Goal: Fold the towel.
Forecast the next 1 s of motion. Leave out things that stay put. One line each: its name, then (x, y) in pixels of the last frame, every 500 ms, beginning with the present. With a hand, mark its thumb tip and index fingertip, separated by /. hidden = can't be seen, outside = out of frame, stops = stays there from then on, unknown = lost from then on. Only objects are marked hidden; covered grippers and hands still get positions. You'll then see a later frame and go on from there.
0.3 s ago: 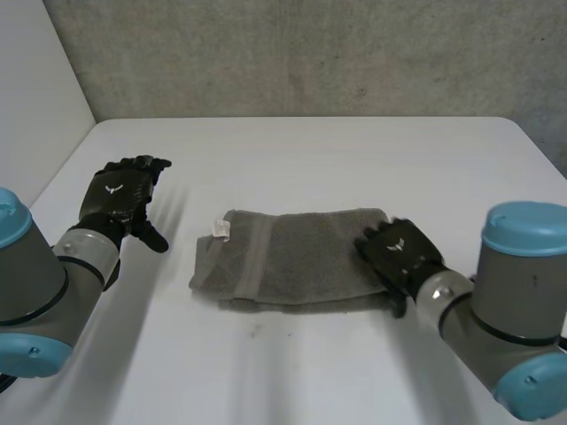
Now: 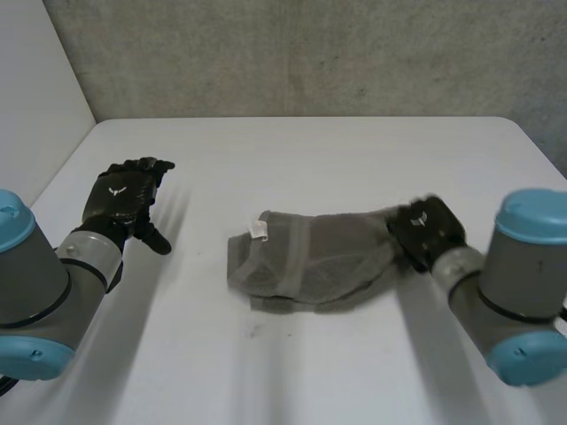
gray towel: (319, 259) (280, 261) (282, 264)
left hand: (167, 251)/(174, 165) (171, 248)/(179, 162) (254, 279)/(268, 195)
right hand: (400, 251)/(390, 227) (232, 266)/(218, 244) (326, 270)/(299, 197)

